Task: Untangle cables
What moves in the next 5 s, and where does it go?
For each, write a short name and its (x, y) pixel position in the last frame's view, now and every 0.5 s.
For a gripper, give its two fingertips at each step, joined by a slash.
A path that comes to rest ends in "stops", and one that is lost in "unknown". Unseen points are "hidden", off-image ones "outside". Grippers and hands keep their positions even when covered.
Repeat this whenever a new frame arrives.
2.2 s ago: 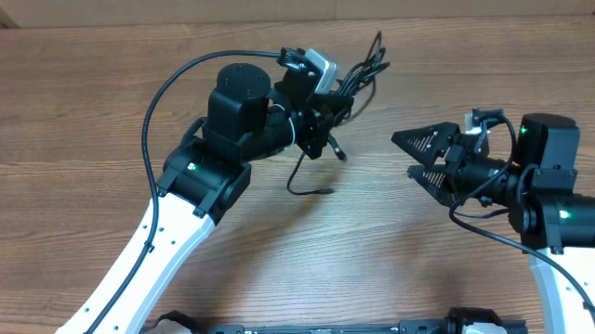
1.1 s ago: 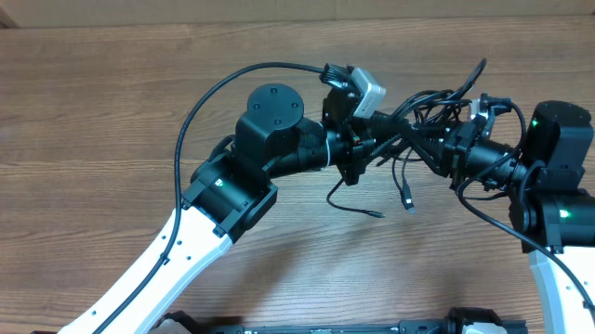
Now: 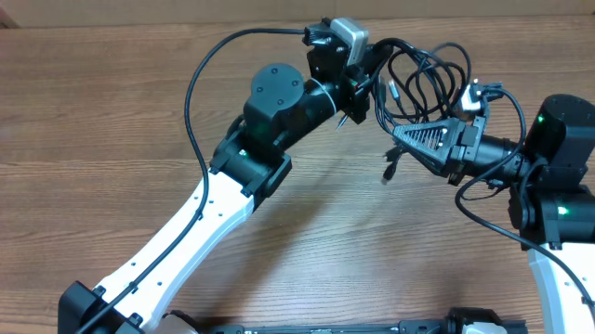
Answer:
black cable with dark plugs: (416, 95) (424, 100) (424, 105) (423, 109) (424, 112) (432, 106) (417, 103) (405, 100) (416, 104) (430, 105) (438, 101)
black cable with silver plug: (414, 89) (418, 99) (418, 104) (417, 108) (417, 110) (425, 105) (411, 104) (399, 100) (409, 103) (423, 104) (431, 101)
thin black cable: (400, 90) (397, 107) (396, 112) (396, 118) (396, 121) (405, 118) (395, 108) (380, 103) (388, 113) (401, 117) (408, 114)
robot's left gripper: (387, 47)/(388, 47) (404, 95)/(404, 96) (412, 99)/(412, 99) (427, 98)/(427, 99) (433, 99)/(433, 100) (443, 102)/(443, 102) (414, 83)/(414, 83) (373, 60)/(373, 60) (398, 95)/(398, 96) (424, 104)/(424, 105) (436, 113)/(436, 113)
robot's right gripper: (394, 136)/(394, 136) (406, 102)/(407, 125) (403, 113)/(402, 125) (400, 125)/(399, 130) (402, 110)/(397, 145) (403, 123)/(402, 125) (403, 122)/(403, 122) (401, 114)/(399, 123) (404, 108)/(401, 122) (404, 109)/(400, 122) (401, 117)/(401, 117)

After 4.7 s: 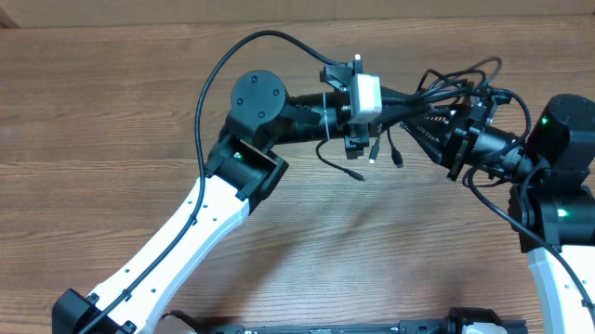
black cable with dark plugs: (433, 103) (441, 100) (400, 84) (398, 86) (423, 100) (393, 76) (378, 71) (385, 95) (391, 119) (391, 129) (390, 135)
black cable with silver plug: (427, 102) (433, 100) (395, 85) (394, 87) (418, 100) (389, 78) (374, 73) (378, 96) (383, 119) (385, 130) (387, 137)
thin black cable: (404, 115) (411, 113) (376, 100) (375, 104) (395, 119) (370, 100) (356, 95) (359, 114) (362, 132) (366, 141) (370, 148)
robot's left gripper: (427, 106)/(427, 106) (433, 101)/(433, 102) (390, 54)/(390, 55) (404, 51)/(405, 51) (424, 75)/(424, 75) (414, 65)/(414, 65) (382, 52)/(382, 53) (395, 83)/(396, 83) (396, 87)/(397, 87) (420, 105)/(421, 105) (426, 106)/(426, 106)
robot's right gripper: (402, 114)/(401, 119) (402, 116)/(402, 116) (398, 120)/(398, 120) (404, 105)/(399, 130) (407, 107)/(406, 115) (404, 114)/(404, 114) (398, 113)/(398, 130) (406, 96)/(413, 112) (414, 92)/(421, 104) (419, 88)/(425, 101) (416, 98)/(418, 102)

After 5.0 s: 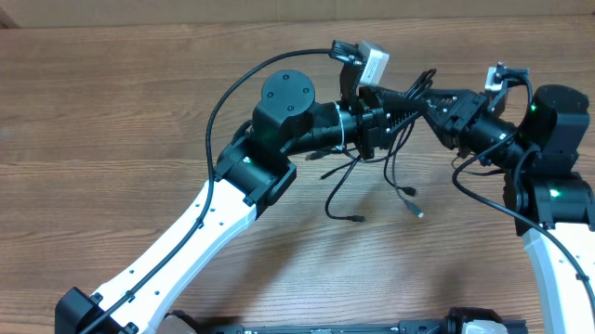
black cable with dark plugs: (390, 135) (401, 133) (411, 133) (422, 130) (402, 120) (388, 118) (358, 107) (330, 94) (153, 70) (322, 67) (290, 58)
black cable with silver plug: (387, 137) (399, 137) (408, 136) (418, 133) (394, 120) (377, 111) (354, 112) (327, 99) (154, 74) (318, 71) (288, 63)
thin black cable: (370, 148) (375, 146) (381, 145) (389, 143) (371, 134) (376, 118) (356, 126) (325, 109) (154, 79) (321, 74) (289, 71)
robot's left gripper: (426, 106)/(426, 106) (429, 106)/(429, 106) (438, 114)/(439, 114) (446, 121)/(446, 121) (376, 70)/(377, 70) (345, 75)/(345, 75) (298, 92)/(298, 92) (245, 62)/(245, 62) (196, 43)/(197, 43) (282, 36)/(282, 36) (313, 40)/(313, 40)
robot's right gripper: (416, 98)/(418, 102) (410, 101)/(413, 110) (407, 97)/(412, 115) (418, 99)/(418, 99) (406, 100)/(406, 100) (402, 101)/(402, 101) (403, 101)/(403, 101) (399, 108)/(399, 108) (401, 118)/(401, 118) (400, 87)/(387, 114) (396, 67)/(386, 104)

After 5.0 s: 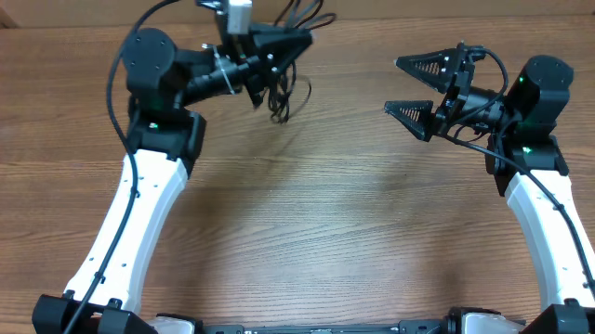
black cable with dark plugs: (290, 58) (347, 102) (383, 119) (413, 133) (408, 130) (381, 108) (363, 81) (357, 73) (375, 82) (377, 85) (370, 91)
black cable with silver plug: (288, 63) (346, 109) (381, 126) (409, 140) (401, 136) (365, 117) (346, 94) (342, 88) (360, 99) (365, 100) (360, 105)
thin black cable: (289, 71) (351, 125) (384, 141) (409, 154) (393, 153) (342, 146) (337, 124) (340, 118) (357, 131) (358, 125) (350, 129)
robot's left gripper: (313, 40)/(313, 40) (336, 51)/(336, 51) (356, 62)/(357, 62) (429, 110)/(429, 110) (416, 120)/(416, 121) (380, 83)/(380, 83) (363, 21)/(363, 21) (369, 6)/(369, 6) (381, 5)/(381, 5) (410, 17)/(410, 16) (405, 10)/(405, 10)
robot's right gripper: (396, 67)/(386, 104) (406, 88)/(413, 129) (403, 113)/(432, 118) (405, 115)/(438, 118) (422, 130)/(463, 145) (415, 133)/(453, 150) (382, 151)/(406, 157) (379, 153)/(397, 155) (380, 147)/(399, 151) (384, 124)/(405, 123) (352, 140)/(377, 134)

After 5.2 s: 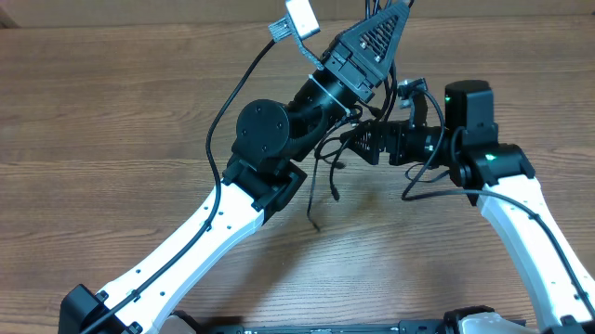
black cable with dark plugs: (365, 95) (382, 95) (368, 85) (324, 72) (274, 74) (258, 119) (265, 123) (258, 125) (260, 118) stops
black cable with silver plug: (355, 108) (374, 107) (358, 92) (320, 83) (285, 116) (259, 161) (254, 166) (246, 167) stops
thin black cable: (344, 133) (366, 127) (374, 121) (352, 115) (302, 135) (256, 172) (252, 169) (248, 167) (254, 166) (265, 163) (263, 165)
robot's left gripper: (404, 9)/(404, 9) (430, 27)/(430, 27) outside outside (274, 3)/(274, 2) (267, 84)/(268, 84) (210, 146)/(253, 133) (188, 147)/(234, 133) (116, 140)/(165, 114) (126, 156)/(172, 130) (126, 156)/(172, 131)
robot's right gripper: (343, 138)/(370, 135) (341, 123)/(370, 123) (369, 139)/(407, 146) (427, 142)/(464, 162) (420, 157)/(457, 173) (419, 162)/(455, 181) (405, 164)/(438, 182) (346, 175)/(377, 174) (302, 158)/(332, 146) (286, 133)/(315, 129) (255, 133)/(279, 128)

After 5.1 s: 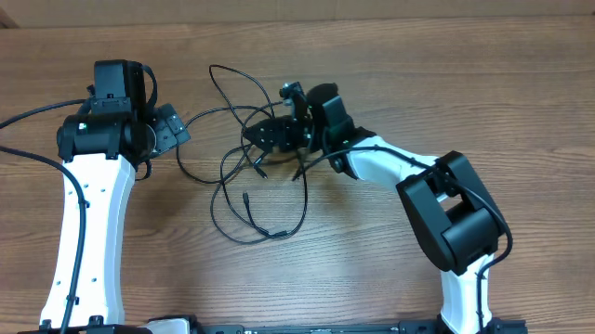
black cable with dark plugs: (255, 117) (259, 119) (331, 91) (403, 62) (516, 82) (578, 154) (581, 197) (572, 211) (562, 219) stops
black cable with silver plug: (244, 165) (244, 165) (255, 164) (265, 163) stops
thin black cable: (262, 165) (263, 165) (283, 166) (303, 167) (311, 167) stops
robot's right gripper: (246, 130)/(270, 124) (273, 136)/(273, 136) (355, 52)/(355, 52) outside outside outside outside outside outside (475, 80)/(511, 103) (325, 85)/(367, 102)

